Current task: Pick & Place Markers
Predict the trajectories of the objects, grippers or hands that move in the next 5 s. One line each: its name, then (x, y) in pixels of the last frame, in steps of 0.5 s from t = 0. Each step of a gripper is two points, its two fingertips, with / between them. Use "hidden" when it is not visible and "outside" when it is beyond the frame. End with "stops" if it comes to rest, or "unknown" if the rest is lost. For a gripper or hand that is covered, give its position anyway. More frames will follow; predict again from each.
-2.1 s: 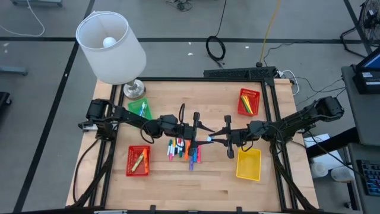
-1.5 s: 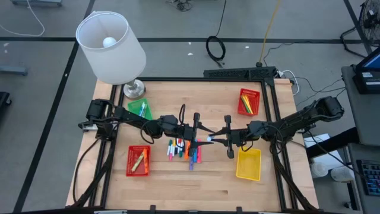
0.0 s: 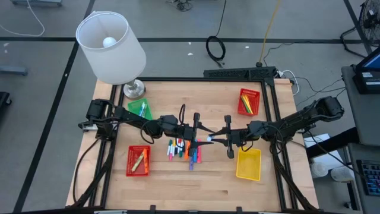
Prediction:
blue highlighter with pale end: (210, 139) (210, 138) (210, 137) (210, 137) (185, 137) (156, 143) hidden hidden hidden hidden (142, 162)
robot's left gripper: (215, 133)/(213, 143) (215, 133)/(213, 143) (215, 133)/(213, 143) (215, 136)/(214, 139) (204, 128)/(204, 131) (155, 141)/(157, 142) (138, 152)/(140, 153) (134, 151)/(141, 154) (163, 141)/(167, 149) (187, 147)/(185, 157) (184, 131)/(181, 140)
robot's right gripper: (209, 139)/(209, 137) (209, 139)/(209, 137) (209, 137)/(209, 135) (209, 137)/(209, 135) (212, 131)/(214, 121) (221, 124)/(225, 114) (221, 125)/(224, 115) (221, 125)/(224, 115) (210, 136)/(211, 126) (204, 157)/(201, 147) (205, 155)/(199, 148)

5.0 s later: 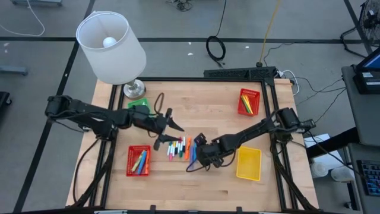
pink highlighter: hidden hidden (198, 152) (202, 148) (209, 140) (215, 133) stops
bright blue highlighter: (195, 150) (195, 150) (194, 150) (194, 148) (194, 145) (195, 142) stops
robot's left gripper: (184, 131)/(181, 140) (177, 123)/(175, 132) (178, 122)/(175, 131) (178, 120)/(176, 129) (178, 120)/(176, 129) (178, 120)/(176, 129) (184, 121)/(183, 130) (184, 120)/(183, 129) (184, 120)/(183, 129) (184, 118)/(183, 127) (191, 123)/(190, 133)
robot's right gripper: (205, 155)/(199, 148) (203, 156)/(198, 148) (214, 154)/(210, 148) (213, 154)/(212, 152) (217, 147)/(216, 145) (215, 132)/(215, 130) stops

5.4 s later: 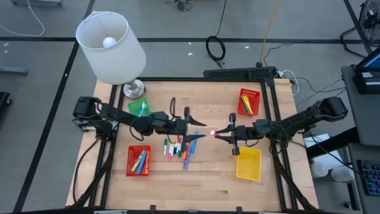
pink highlighter: (215, 134) (215, 134) (215, 134) (205, 134) (172, 137) (145, 143) hidden hidden (135, 162) stops
robot's left gripper: (206, 126)/(206, 135) (217, 132)/(216, 142) (221, 133)/(219, 143) (219, 134)/(219, 136) (174, 131)/(175, 133) (145, 153)/(147, 154) (133, 160)/(137, 161) (135, 153)/(144, 157) (171, 136)/(174, 144) (186, 123)/(185, 132) (186, 117)/(184, 125)
robot's right gripper: (214, 136)/(214, 134) (214, 136)/(214, 134) (214, 136)/(214, 134) (214, 137)/(214, 134) (217, 131)/(217, 121) (222, 125)/(224, 117) (222, 125)/(223, 117) (219, 127)/(220, 119) (202, 138)/(202, 129) (198, 141)/(195, 133) (200, 143)/(197, 136)

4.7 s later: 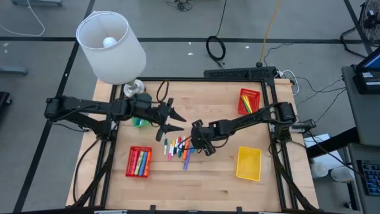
bright blue highlighter: (195, 141) (195, 141) (201, 143) (207, 141) (213, 139) stops
robot's left gripper: (186, 122)/(184, 130) (186, 119)/(184, 127) (185, 125)/(183, 134) (186, 129)/(183, 137) (199, 127)/(197, 136) (208, 133)/(206, 142) (221, 136)/(219, 144) (221, 136)/(219, 145) (222, 135)/(220, 144) (222, 135)/(221, 141) (221, 139)/(221, 142)
robot's right gripper: (198, 143)/(195, 136) (206, 144)/(203, 138) (216, 144)/(216, 143) (214, 134)/(214, 133) (213, 136)/(213, 134) (214, 139)/(214, 137) (211, 140)/(211, 138) (213, 141)/(212, 139) (214, 140)/(214, 138) stops

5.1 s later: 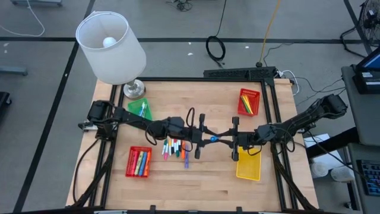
bright blue highlighter: (215, 139) (206, 132) (175, 131) hidden hidden hidden hidden (141, 163) stops
robot's left gripper: (221, 138)/(221, 142) (216, 135)/(216, 138) (179, 126)/(180, 128) (146, 152)/(148, 153) (136, 158)/(140, 159) (141, 155)/(147, 161) (176, 147)/(175, 156) (178, 125)/(177, 131) (172, 125)/(170, 131) stops
robot's right gripper: (214, 137)/(214, 135) (214, 137)/(214, 133) (221, 127)/(224, 117) (224, 124)/(228, 116) (224, 125)/(227, 116) (222, 126)/(225, 118) (200, 148)/(200, 139) (194, 155)/(190, 148) (191, 159)/(186, 152) (194, 159)/(190, 153) (200, 158)/(198, 153)

